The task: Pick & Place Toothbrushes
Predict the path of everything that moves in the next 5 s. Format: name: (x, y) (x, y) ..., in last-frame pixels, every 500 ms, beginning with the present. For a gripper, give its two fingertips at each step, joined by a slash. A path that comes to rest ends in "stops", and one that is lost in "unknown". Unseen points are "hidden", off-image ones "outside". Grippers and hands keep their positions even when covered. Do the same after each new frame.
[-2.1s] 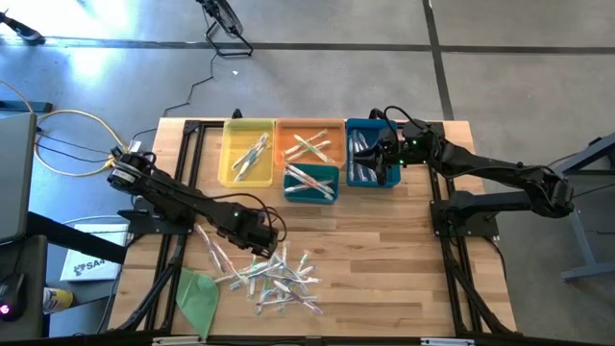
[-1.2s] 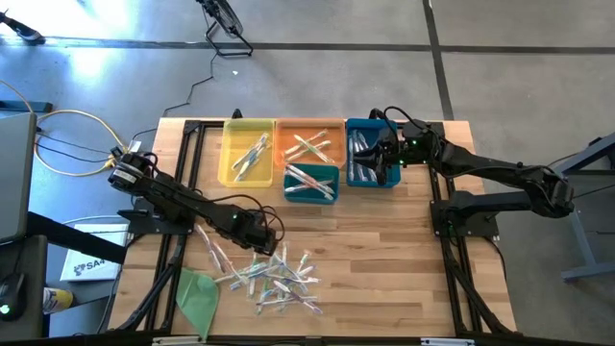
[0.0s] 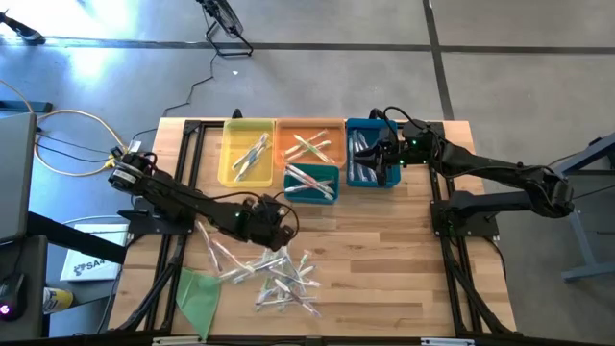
green wrapped toothbrush: (267, 253) (280, 211) (283, 176) (281, 149) (288, 135) (297, 135) (302, 139) (306, 143) stops
robot's left gripper: (281, 214)/(282, 215) (301, 184)/(302, 184) (306, 152)/(307, 153) (306, 129)/(306, 130) (315, 116)/(315, 117) (320, 126)/(320, 126) (321, 135)/(321, 135) (320, 131)/(321, 138) (320, 132)/(321, 139) (320, 129)/(321, 136) (325, 132)/(325, 139)

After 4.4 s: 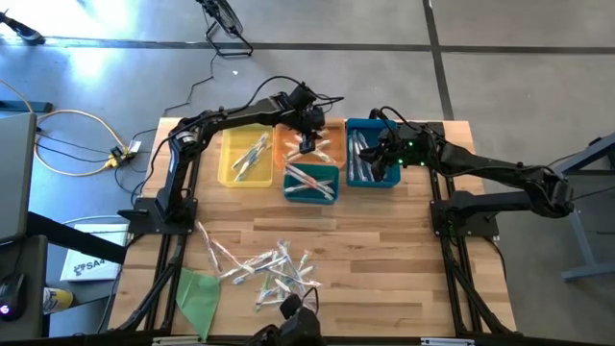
robot's left gripper: (321, 130)/(321, 137) (323, 129)/(323, 136) (330, 135)/(329, 143) (334, 140)/(333, 149) (321, 155)/(320, 165) (284, 160)/(283, 171) (267, 166)/(266, 177) (267, 165)/(266, 175) (267, 166)/(266, 176) (266, 167)/(266, 176) (261, 196)/(260, 205)
robot's right gripper: (358, 155)/(361, 152) (358, 155)/(361, 152) (359, 157)/(361, 153) (359, 160)/(360, 156) (358, 164)/(359, 160) (356, 160)/(358, 157) (354, 155)/(355, 152) (354, 156)/(355, 152) (352, 148)/(353, 144) (351, 146)/(352, 142) (349, 152)/(350, 148)

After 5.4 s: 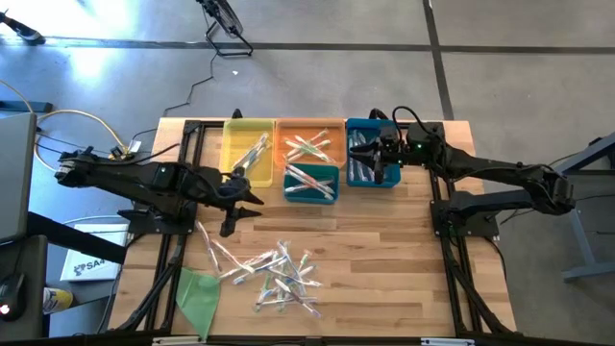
light blue wrapped toothbrush: (252, 272) (252, 272) (252, 272) (252, 272) (252, 272) (251, 271) (250, 271) (250, 271) (259, 267) (272, 254) (285, 221)
pink wrapped toothbrush: (208, 240) (208, 240) (208, 240) (208, 240) (208, 240) (208, 240) (208, 240) (208, 240) (214, 214) (214, 208) (213, 209)
pink wrapped toothbrush: (230, 256) (230, 256) (230, 256) (230, 256) (230, 256) (230, 256) (230, 256) (230, 256) (235, 230) (238, 223) (238, 222)
white wrapped toothbrush: (244, 266) (244, 266) (244, 266) (244, 266) (244, 266) (244, 266) (243, 266) (243, 266) (246, 241) (247, 235) (247, 235)
robot's left gripper: (264, 204)/(262, 214) (273, 211)/(272, 221) (275, 234)/(273, 244) (274, 244)/(272, 254) (275, 250)/(274, 259) (280, 261)/(279, 270) (276, 258)/(275, 266) (276, 258)/(275, 265) (283, 266)/(283, 267) (296, 267)/(296, 267) (301, 222)/(301, 222)

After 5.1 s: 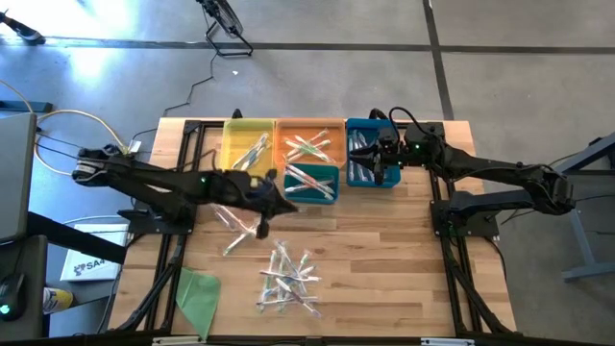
light blue wrapped toothbrush: (287, 212) (283, 173) (271, 132) (248, 138) (243, 150) (244, 157) stops
robot's left gripper: (299, 211)/(299, 211) (294, 166)/(294, 166) (279, 126)/(279, 126) (255, 122)/(255, 122) (256, 131)/(256, 131) (254, 137)/(254, 137) (254, 138)/(255, 139) (253, 137)/(258, 140) (253, 137)/(258, 140) (257, 139)/(262, 142) (258, 136)/(262, 141)
robot's right gripper: (349, 157)/(350, 153) (350, 150)/(351, 146) (351, 147)/(352, 143) stops

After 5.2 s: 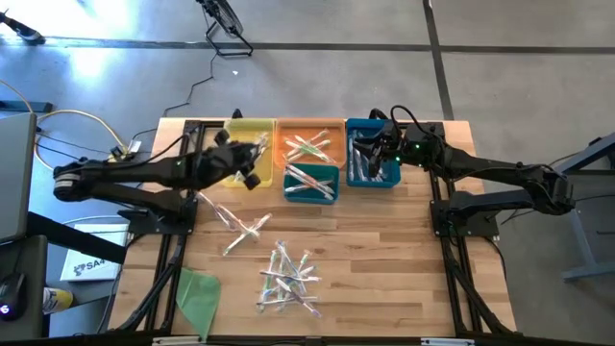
blue wrapped toothbrush: (294, 277) (294, 277) (294, 277) (294, 277) (294, 277) (294, 277) (294, 277) (294, 277) (294, 276) (290, 269) (285, 261)
robot's left gripper: (258, 145)/(262, 151) (260, 164)/(264, 171) (254, 190)/(256, 197) (251, 205)/(253, 213) (254, 220)/(254, 229) (254, 228)/(253, 236) stops
robot's right gripper: (352, 144)/(354, 140) (349, 153)/(351, 148) (344, 162)/(345, 158) (326, 186)/(326, 185) (300, 210)/(300, 210) (296, 237)/(296, 237) (292, 248)/(294, 240) (293, 265)/(296, 255) (291, 269)/(293, 259) (290, 267)/(292, 261) (289, 266)/(289, 265)

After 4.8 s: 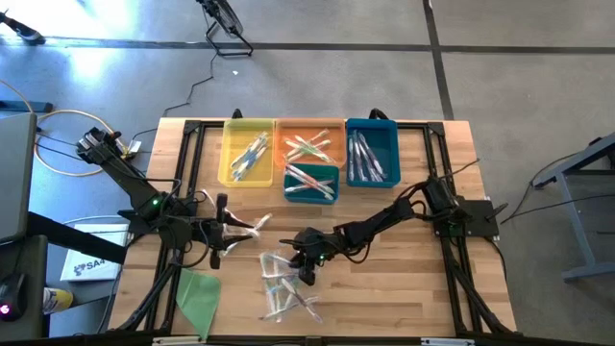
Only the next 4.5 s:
blue wrapped toothbrush: (286, 262) (283, 259) (291, 222) (296, 186) (293, 152) (294, 139) (295, 132) (296, 129) (298, 130) (289, 126)
robot's left gripper: (254, 229)/(253, 237) (254, 229)/(253, 237) (255, 221)/(255, 230) (263, 190)/(263, 194) (271, 154)/(271, 156) (287, 126)/(289, 140) (298, 118)/(299, 131) (298, 123)/(298, 124) (298, 126)/(298, 127) (289, 114)/(289, 114)
robot's right gripper: (290, 267)/(290, 264) (286, 260)/(286, 259) (291, 229)/(291, 228) (306, 190)/(306, 189) (302, 156)/(302, 156) (304, 135)/(305, 135) (305, 134)/(305, 133) (305, 134)/(305, 133) (305, 134)/(305, 131) (308, 135)/(314, 120)

